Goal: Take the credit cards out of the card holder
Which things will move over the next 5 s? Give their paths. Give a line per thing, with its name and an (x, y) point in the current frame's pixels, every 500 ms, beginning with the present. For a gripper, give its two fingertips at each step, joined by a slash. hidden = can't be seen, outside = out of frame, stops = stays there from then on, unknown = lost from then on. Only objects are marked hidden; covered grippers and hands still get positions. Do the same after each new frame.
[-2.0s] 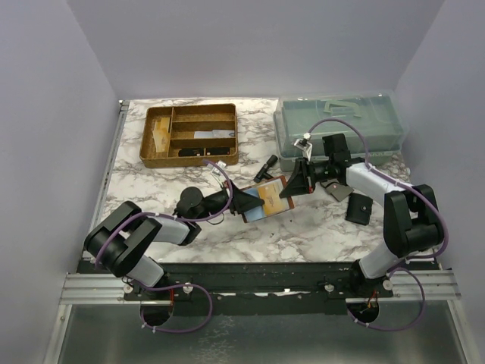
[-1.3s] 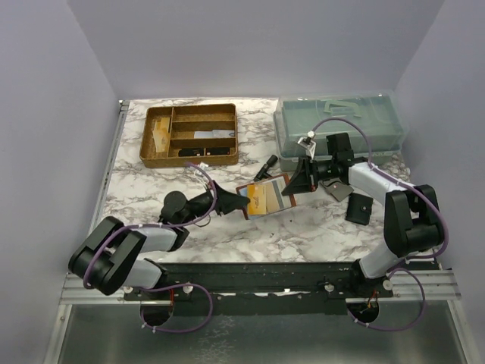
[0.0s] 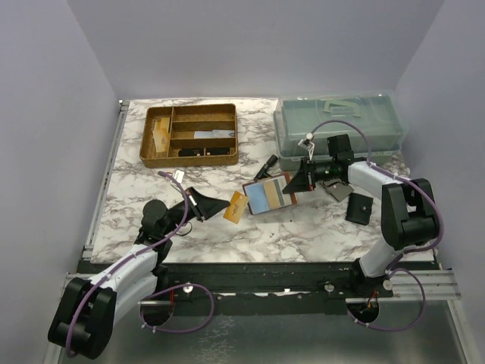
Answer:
brown card holder: (270, 193) (268, 204) (266, 211) stops
orange credit card: (236, 207) (236, 205) (237, 202) (239, 201) (255, 208) (264, 206) (265, 206) (266, 207) (255, 200) (215, 167) (175, 133)
gold credit card with stripe: (279, 191) (276, 201) (273, 206) (276, 206) stops
robot's left gripper: (228, 201)/(228, 201) (228, 199)/(228, 199) (229, 195)/(229, 195) (230, 194)/(230, 194) (248, 201)/(248, 201) (258, 198)/(258, 198) (258, 198)/(259, 196) (261, 212)/(266, 207) (267, 210)/(268, 209) (248, 194)/(248, 194) (172, 120)/(172, 120)
robot's right gripper: (284, 190)/(284, 190) (278, 201)/(278, 201) (276, 205)/(278, 203) (278, 201)/(284, 194) (275, 202)/(276, 189) (276, 203)/(272, 198) (274, 201)/(273, 201) (274, 202)/(274, 202) (273, 204)/(273, 204) (282, 197)/(280, 189) (287, 190)/(288, 178)

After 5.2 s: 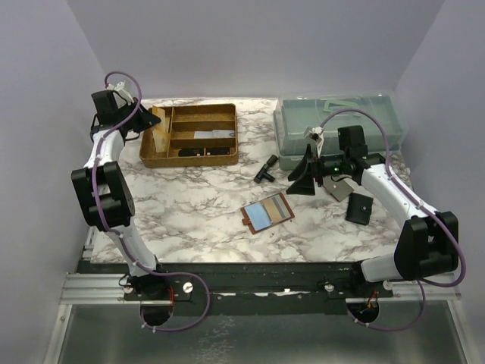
orange credit card: (158, 120) (160, 132) (160, 142) (159, 148) stops
robot's left gripper: (159, 119)/(159, 119) (160, 129)/(160, 129) (157, 134)/(166, 130) (126, 113)/(146, 101) (191, 160)/(203, 152) (245, 208)/(258, 203) (257, 212)/(267, 209) (261, 210)/(265, 209) (265, 210)/(268, 209) stops
robot's right gripper: (287, 190)/(288, 178) (287, 191)/(288, 178) (287, 191)/(288, 178) (288, 194)/(289, 178) (294, 224)/(290, 198) (293, 217)/(292, 194) (287, 206)/(287, 205) (282, 203)/(282, 203) (283, 203)/(283, 203) (281, 200)/(281, 200) (281, 199)/(281, 199)

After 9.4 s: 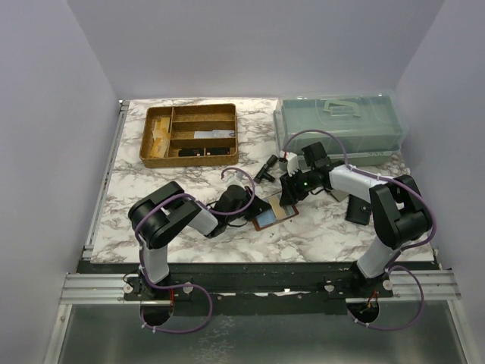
brown card holder: (274, 211) (274, 211) (273, 212) (266, 217) (259, 220) (258, 221) (259, 221) (259, 221) (259, 221) (258, 219) (259, 214)
gold credit card with stripe: (282, 206) (280, 206) (278, 207) (269, 211) (262, 214) (261, 215) (260, 215) (257, 219) (257, 219) (257, 218) (260, 213)
robot's left gripper: (270, 206)/(270, 206) (269, 206)/(269, 206) (267, 207)/(269, 206) (260, 211)/(262, 209) (252, 215)/(256, 211) (252, 212)/(259, 201) (254, 212)/(258, 199) (254, 212)/(259, 206) (251, 214)/(254, 211) (251, 213)/(251, 213) (259, 206)/(259, 206)
robot's right gripper: (279, 205)/(284, 200) (278, 203)/(283, 199) (272, 203)/(276, 200) (268, 210)/(270, 207) (264, 214)/(266, 211) (262, 219)/(263, 217) (259, 221)/(260, 218) (257, 224)/(258, 221) (259, 223)/(260, 219) (260, 221)/(263, 218) (268, 206)/(268, 201)

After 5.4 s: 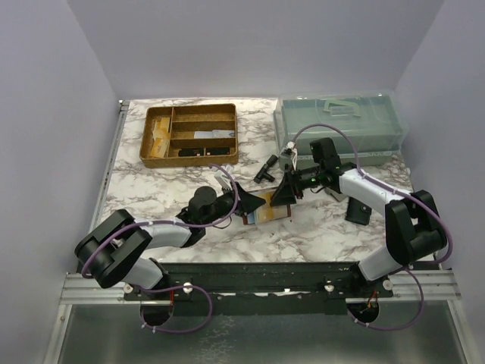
brown card holder: (266, 206) (266, 203) (269, 199) (267, 201) (259, 207) (254, 214) (250, 221) (247, 228) stops
gold credit card with stripe: (268, 206) (269, 202) (273, 198) (276, 196) stops
robot's left gripper: (265, 200)/(265, 200) (267, 195)/(267, 195) (269, 192)/(269, 192) (261, 192)/(262, 192) (251, 195)/(251, 195) (249, 211)/(249, 211) (245, 218)/(245, 218) (237, 218)/(238, 216) (217, 219)/(231, 212) (223, 207)/(233, 204) (265, 195)/(274, 198)
robot's right gripper: (270, 204)/(271, 199) (271, 205)/(270, 201) (273, 201)/(273, 201) (276, 200)/(276, 200) (279, 198)/(279, 198) stops

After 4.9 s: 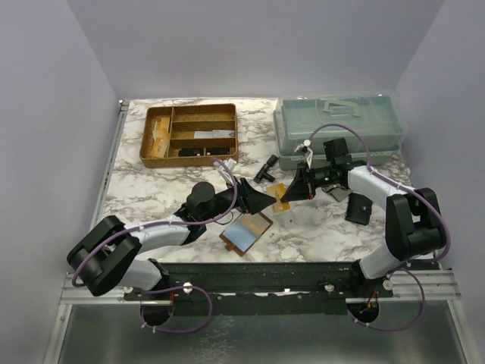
gold credit card with stripe: (278, 198) (279, 199) (252, 184) (197, 153) (159, 129) (155, 137) (158, 140) (159, 142) hidden hidden (159, 142)
robot's left gripper: (266, 195)/(275, 197) (274, 198)/(276, 198) (254, 186)/(254, 186) (190, 144)/(190, 144) (156, 127)/(156, 127) (154, 130)/(154, 130) (157, 134)/(158, 133) (148, 127)/(156, 124) (144, 130)/(158, 116) (191, 132)/(206, 124) (208, 161)/(221, 153)
robot's right gripper: (281, 199)/(281, 199) (281, 200)/(281, 200) (282, 201)/(282, 195) (283, 197)/(285, 190) (283, 197)/(285, 190) (283, 197)/(285, 190) (283, 197)/(285, 190) (283, 197)/(285, 189) (284, 197)/(286, 187) (287, 195)/(289, 184) (291, 194)/(293, 182)

